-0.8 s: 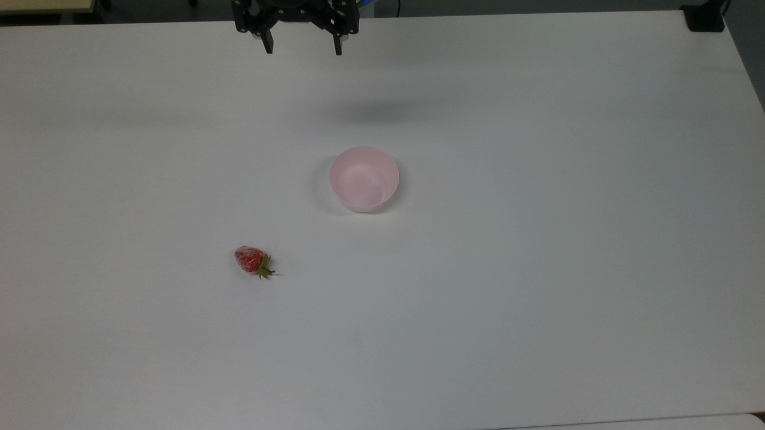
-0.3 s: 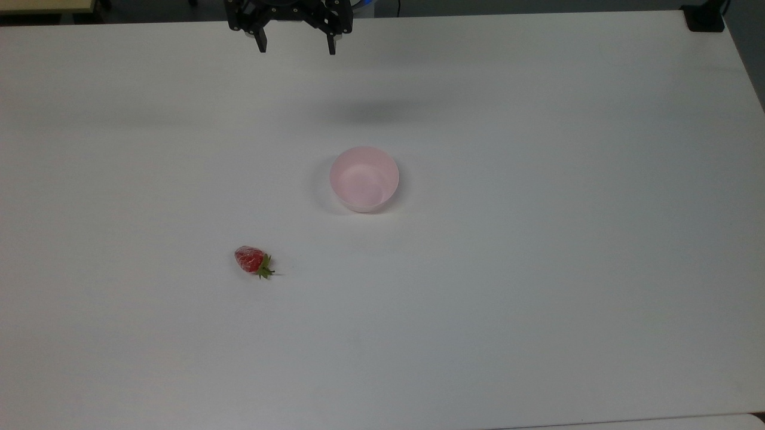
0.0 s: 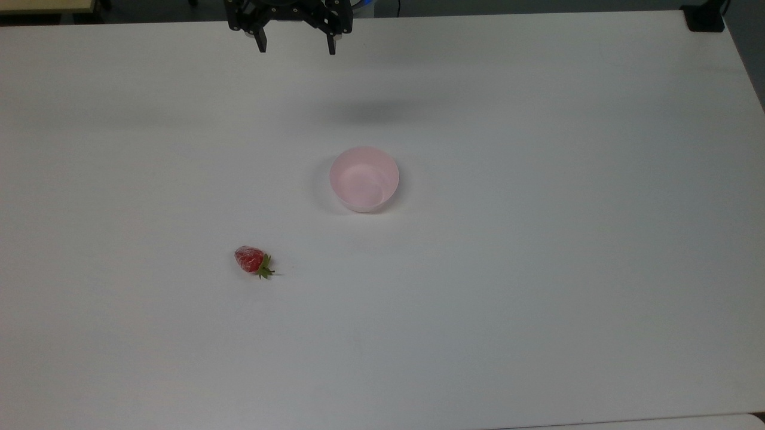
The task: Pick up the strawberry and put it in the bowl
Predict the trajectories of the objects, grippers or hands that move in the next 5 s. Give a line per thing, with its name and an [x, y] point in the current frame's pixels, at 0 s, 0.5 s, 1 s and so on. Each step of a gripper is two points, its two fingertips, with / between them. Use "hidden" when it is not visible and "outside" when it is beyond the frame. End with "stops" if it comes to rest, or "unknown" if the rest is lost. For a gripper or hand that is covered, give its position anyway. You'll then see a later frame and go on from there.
red strawberry: [253, 262] [253, 262] [253, 262] [253, 262] [253, 262] [249, 263] [243, 265] [244, 258] [323, 212] [347, 235] [338, 238]
gripper: [265, 51]/[328, 52] [262, 69]/[326, 70] [237, 205]/[298, 207] [228, 251]/[282, 247] [231, 264]/[279, 257] [234, 274]/[268, 269] [232, 273]/[259, 270] [225, 265]/[255, 263] [308, 191]/[338, 184] [334, 187]/[363, 181] [314, 194]/[352, 189]

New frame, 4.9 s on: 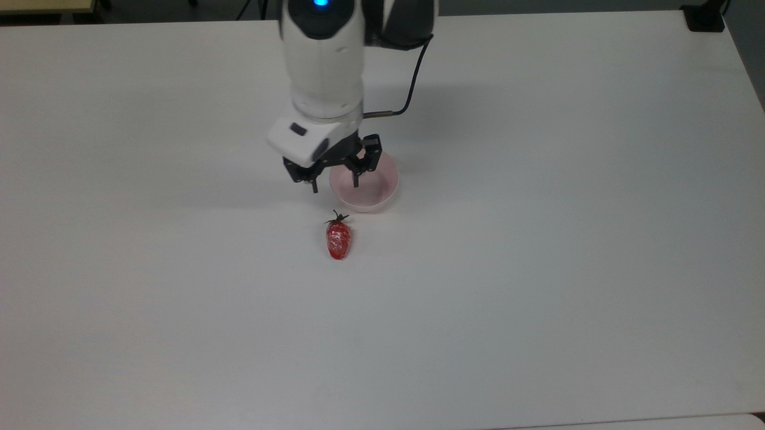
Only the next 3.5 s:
red strawberry: [338, 238] [337, 238] [339, 239] [339, 240] [341, 230] [355, 202] [367, 185] [372, 182]
gripper: [317, 192]/[354, 186] [315, 234]/[357, 232] [326, 245]/[358, 243] [330, 247]/[353, 245] [330, 246]/[354, 245] [342, 207]/[367, 204] [346, 189]/[384, 183] [319, 144]/[375, 138]

